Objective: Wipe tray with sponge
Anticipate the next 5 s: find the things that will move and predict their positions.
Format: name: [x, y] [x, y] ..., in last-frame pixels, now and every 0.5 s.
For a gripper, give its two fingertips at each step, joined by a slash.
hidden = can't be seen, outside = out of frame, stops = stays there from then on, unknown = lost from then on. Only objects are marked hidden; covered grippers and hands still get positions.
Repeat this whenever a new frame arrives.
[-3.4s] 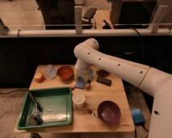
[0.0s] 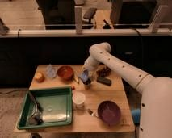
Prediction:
blue sponge: [84, 76] [85, 76] [85, 76] [76, 79] [69, 85] [64, 92] [61, 98] [60, 101] [59, 100] [53, 102] [55, 106]
robot's right gripper: [85, 73]/[84, 73] [86, 73]/[85, 73] [86, 73]/[85, 73] [76, 76]/[76, 76] [67, 83]/[66, 82] [63, 89]/[62, 89] [59, 96]/[58, 95] [58, 98]/[57, 98] [58, 97]/[57, 97] [52, 99]/[51, 99] [53, 105]/[52, 105]

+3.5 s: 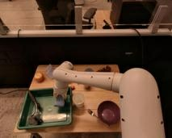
blue sponge: [60, 101] [59, 100] [53, 102] [55, 106] [58, 104] [56, 100] [55, 105] [59, 103] [60, 101] [54, 103] [60, 106]
robot's right gripper: [58, 98]/[57, 98] [58, 97]/[57, 97] [52, 99]/[51, 99] [53, 105]/[52, 105] [58, 101]/[56, 101] [52, 98]/[51, 98] [50, 104]/[49, 104] [61, 102]/[59, 102] [58, 98]/[57, 98] [52, 101]/[50, 102] [58, 105]/[57, 105]

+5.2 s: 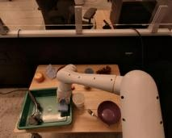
blue sponge: [63, 106] [61, 100] [58, 101] [57, 101] stops
robot's right gripper: [61, 104]/[60, 104] [59, 98]/[58, 98] [55, 100]/[53, 100] stops

